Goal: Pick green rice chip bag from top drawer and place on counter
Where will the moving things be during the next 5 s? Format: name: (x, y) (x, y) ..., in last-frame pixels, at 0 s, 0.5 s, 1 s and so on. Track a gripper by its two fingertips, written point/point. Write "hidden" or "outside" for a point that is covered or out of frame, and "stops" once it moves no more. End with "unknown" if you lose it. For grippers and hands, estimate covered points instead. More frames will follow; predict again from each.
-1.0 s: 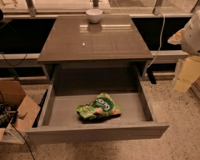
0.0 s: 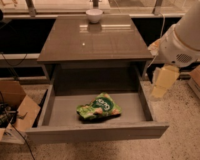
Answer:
green rice chip bag: (99, 107) (99, 107) (99, 107) (99, 107) (99, 107) (99, 107) (99, 108) (98, 108) (96, 109) (100, 106) (112, 89)
robot gripper with yellow fingers: (155, 99)/(149, 48) (134, 100)/(131, 55) (125, 103)/(124, 61) (118, 106)/(120, 68) (108, 110)/(113, 77) (103, 113)/(108, 82) (98, 118)/(102, 89) (94, 118)/(97, 96) (92, 112)/(93, 100) (96, 105)/(98, 97) (109, 87)/(111, 80)

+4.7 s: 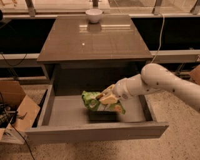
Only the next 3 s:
green rice chip bag: (103, 102) (117, 82) (123, 60) (124, 38) (116, 34) (107, 37) (106, 38)
robot gripper with yellow fingers: (100, 101)/(102, 93) (113, 80)/(115, 73) (118, 58)/(120, 51) (119, 36)/(121, 29) (110, 32)/(112, 25) (102, 35)/(104, 28) (101, 35)/(103, 29)

